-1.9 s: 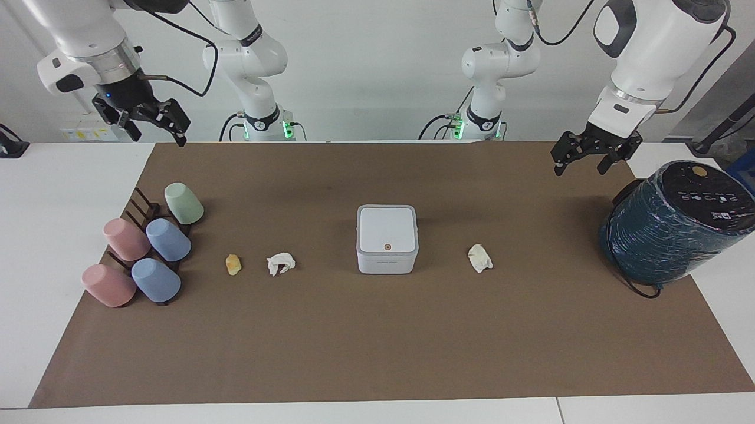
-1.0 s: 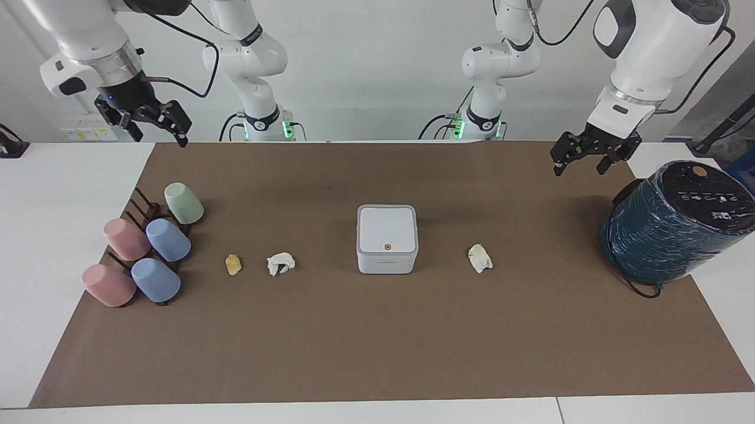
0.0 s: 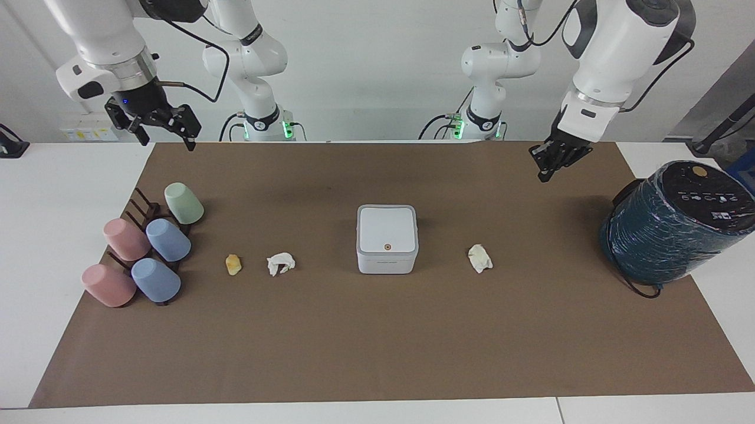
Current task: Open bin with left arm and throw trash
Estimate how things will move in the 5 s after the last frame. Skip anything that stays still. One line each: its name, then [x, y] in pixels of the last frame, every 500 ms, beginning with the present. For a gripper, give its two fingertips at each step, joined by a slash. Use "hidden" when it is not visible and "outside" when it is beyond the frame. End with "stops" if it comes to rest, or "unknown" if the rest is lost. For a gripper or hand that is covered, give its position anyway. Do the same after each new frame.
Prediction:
small yellow scrap: [234, 264] [234, 264] [234, 264] [234, 264] [234, 264] [233, 264] [233, 265] [231, 267] [238, 256] [243, 226] [296, 224]
robot's left gripper: [542, 179]/[543, 179] [492, 188]/[492, 188] [438, 212]/[439, 211] [421, 222]/[421, 222] [407, 225]/[407, 225] [393, 236]/[393, 236] [387, 238]/[387, 238] [383, 238]/[384, 238] [383, 239]/[384, 239] [391, 229]/[391, 229] [439, 233]/[440, 233]
robot's right gripper: [147, 143]/[190, 147] [149, 144]/[192, 149] [164, 178]/[206, 181] [204, 229]/[243, 228] [214, 263]/[251, 257] [220, 270]/[250, 259] [221, 271]/[244, 263] [231, 269]/[234, 268] [234, 258]/[237, 257] [245, 227]/[247, 227] [295, 223]/[298, 223]

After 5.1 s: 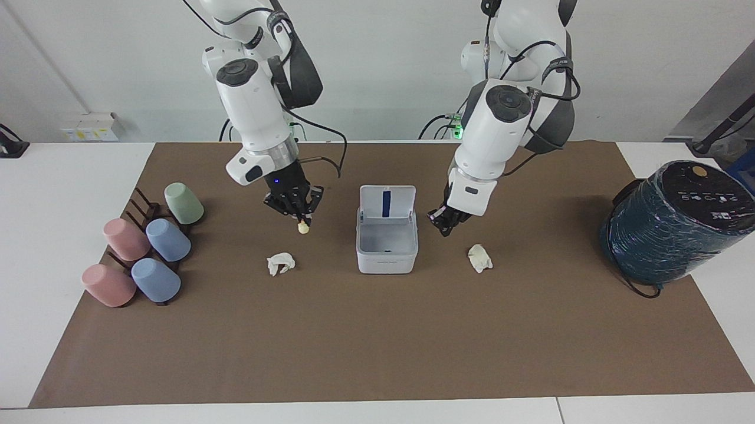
small yellow scrap: [303, 224] [360, 232] [371, 231] [371, 228] [380, 224] [380, 224] hidden hidden hidden hidden hidden
crumpled white paper wad: [480, 258] [480, 258] [480, 258] [481, 259] [478, 259] [477, 259] [478, 259] [446, 246] [397, 227] [387, 238] [385, 241]
robot's left gripper: [444, 234]/[445, 234] [468, 246]/[485, 241] [468, 252]/[495, 247] [472, 260]/[498, 257] [480, 261]/[486, 260] [483, 261]/[484, 261] [488, 262]/[489, 262] [459, 248]/[460, 248] [399, 227]/[400, 227] [388, 223]/[395, 222] [392, 224]/[419, 220]
robot's right gripper: [304, 225]/[307, 225] [365, 233]/[367, 233] [376, 233]/[388, 233] [368, 230]/[399, 229] [379, 226]/[412, 225] [379, 226]/[412, 225] [390, 229]/[405, 228] [363, 244]/[381, 244] [285, 274]/[311, 269] [271, 268]/[303, 263] [263, 264]/[292, 259]

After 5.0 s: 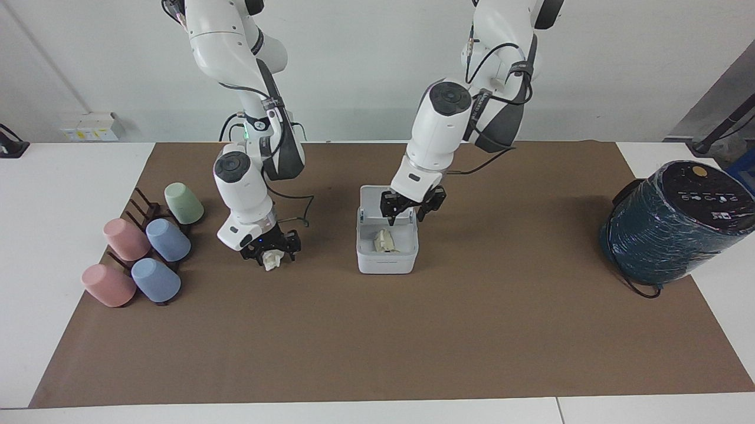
crumpled white tissue: [272, 259] [276, 257] [276, 251] [330, 240] [389, 228] [388, 234] [386, 238] stops
robot's left gripper: [391, 224]/[418, 220] [483, 219]/[509, 214] [548, 197]/[576, 195] [540, 175]/[570, 173] [537, 178]/[576, 176] [539, 178]/[579, 178] [549, 179]/[589, 178] stops
robot's right gripper: [263, 264]/[292, 259] [274, 262]/[281, 261] [273, 256]/[276, 256] [324, 249]/[327, 248] [386, 234]/[389, 233] [381, 239]/[392, 237] [363, 238]/[398, 233] [258, 235]/[298, 236] [171, 177]/[215, 181] [157, 141]/[199, 145] [162, 141]/[204, 145]

